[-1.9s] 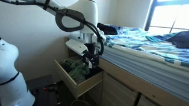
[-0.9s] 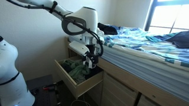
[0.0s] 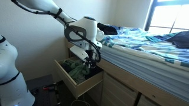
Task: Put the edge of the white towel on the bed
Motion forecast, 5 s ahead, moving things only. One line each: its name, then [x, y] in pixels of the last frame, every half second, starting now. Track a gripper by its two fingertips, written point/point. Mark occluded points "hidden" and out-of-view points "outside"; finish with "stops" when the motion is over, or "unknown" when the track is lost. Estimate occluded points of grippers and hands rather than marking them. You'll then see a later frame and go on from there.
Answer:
gripper: [91, 69]/[84, 63] [89, 67]/[82, 62] [89, 68]/[82, 63] [88, 68]/[82, 64] [89, 65]/[83, 62] [94, 63]/[87, 61] [96, 64]/[90, 62] [93, 64]/[88, 63] [92, 63]/[92, 63] [91, 58]/[91, 58] [93, 49]/[92, 49]

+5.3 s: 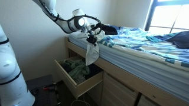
white towel: [94, 47] [95, 46] [97, 44] [98, 44] [98, 44] [99, 41] [103, 34] [105, 32] [106, 34] stops
gripper: [95, 46]/[95, 46] [98, 41]/[97, 41] [99, 34]/[99, 34] [100, 33]/[100, 33] [100, 33]/[100, 33] [102, 31]/[101, 31] [105, 22]/[105, 22] [108, 20]/[108, 20] [109, 28]/[109, 28] [109, 31]/[109, 31] [110, 31]/[109, 31]

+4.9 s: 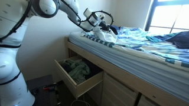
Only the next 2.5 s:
gripper: [110, 31]/[109, 31] [112, 27]/[108, 28] [109, 20]/[104, 21] [103, 20]/[97, 22] [99, 19]/[94, 22] [96, 22]/[90, 26]

